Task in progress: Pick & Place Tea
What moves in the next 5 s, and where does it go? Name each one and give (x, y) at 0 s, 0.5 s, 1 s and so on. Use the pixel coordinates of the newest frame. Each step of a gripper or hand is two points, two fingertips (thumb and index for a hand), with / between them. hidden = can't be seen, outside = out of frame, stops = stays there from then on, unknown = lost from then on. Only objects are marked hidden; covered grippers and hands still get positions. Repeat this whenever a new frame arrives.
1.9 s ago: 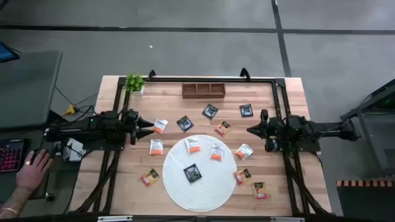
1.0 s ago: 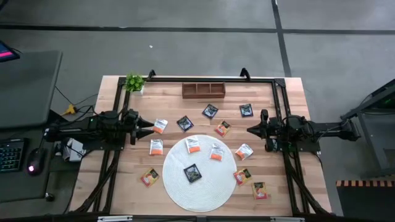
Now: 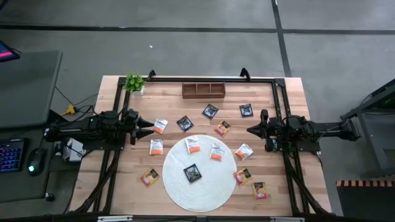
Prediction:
robot's left gripper: (154, 126)/(154, 132) (154, 126)/(154, 132) (153, 123)/(154, 129) (153, 125)/(154, 131) (151, 118)/(151, 126) (144, 108)/(146, 117) (153, 116)/(154, 125) (155, 121)/(156, 128) (149, 114)/(153, 120) (153, 113)/(159, 118) (154, 115)/(160, 121)

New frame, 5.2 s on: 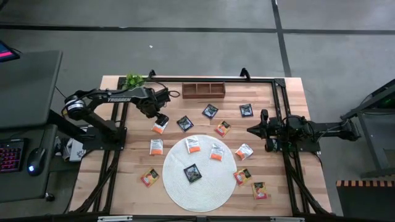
white and orange tea packet: (160, 126) (160, 126) (160, 126) (159, 126) (157, 126) (156, 124) (158, 121) (163, 110) hidden hidden hidden
robot's left gripper: (152, 116)/(160, 122) (153, 115)/(164, 121) (151, 115)/(162, 121) (154, 119)/(163, 124) (156, 121)/(161, 124) (157, 122)/(159, 123) (160, 118)/(161, 118) (170, 101)/(170, 101) (185, 86)/(185, 86) (193, 81)/(193, 81) (187, 77)/(187, 77)

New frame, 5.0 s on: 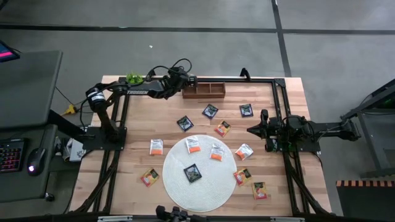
robot's left gripper: (187, 77)/(187, 77) (190, 80)/(190, 80) (192, 81)/(192, 81) (189, 80)/(189, 80) (188, 81)/(188, 81) (188, 81)/(189, 81) (186, 82)/(189, 82) (186, 77)/(189, 78) (178, 82)/(181, 84) (159, 112)/(162, 117) (149, 130)/(154, 138)

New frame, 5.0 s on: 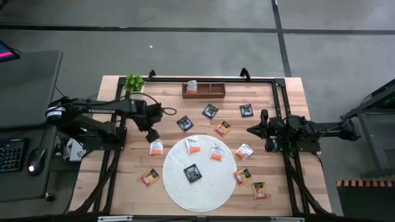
white and orange tea packet: (156, 147) (156, 147) (156, 147) (156, 146) (156, 144) (155, 142) (156, 139) (170, 125) (181, 110) (187, 97) (189, 95)
robot's left gripper: (149, 131)/(154, 138) (148, 136)/(154, 143) (150, 136)/(156, 144) (150, 135)/(156, 143) (150, 137)/(154, 141) (152, 137)/(153, 138) (157, 131)/(157, 131) (170, 116)/(170, 116) (181, 96)/(181, 96) (187, 82)/(187, 82) (190, 83)/(190, 83)

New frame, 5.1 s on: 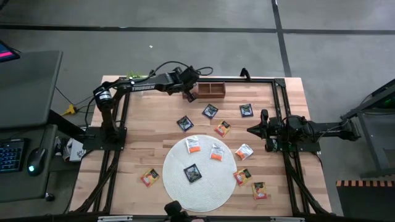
hand on the right: outside (165, 221)/(189, 219) (167, 219)/(190, 219) (166, 216)/(186, 218) (167, 214)/(184, 217) (167, 213)/(182, 216) (166, 211)/(181, 216) (165, 212)/(181, 218) (162, 213)/(181, 220) outside outside
robot's left gripper: (189, 83)/(189, 83) (186, 83)/(186, 83) (188, 85)/(188, 85) (187, 83)/(187, 83) (188, 83)/(188, 83) (188, 82)/(188, 82) (188, 84)/(188, 84) (185, 80)/(188, 84) (184, 80)/(187, 85) (182, 97)/(185, 102) (175, 102)/(178, 108)

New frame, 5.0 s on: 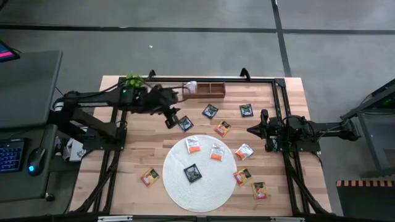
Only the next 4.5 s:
robot's left gripper: (175, 102)/(178, 108) (173, 109)/(176, 115) (168, 112)/(171, 119) (164, 123)/(166, 129) (170, 127)/(172, 133) (175, 128)/(177, 133) (174, 122)/(176, 127) (174, 122)/(176, 127) (174, 125)/(177, 129) (179, 139)/(183, 141)
robot's right gripper: (247, 130)/(247, 130) (247, 128)/(247, 127) (249, 121)/(249, 120) (225, 137)/(225, 137) (202, 150)/(202, 150) (198, 148)/(198, 148) stops

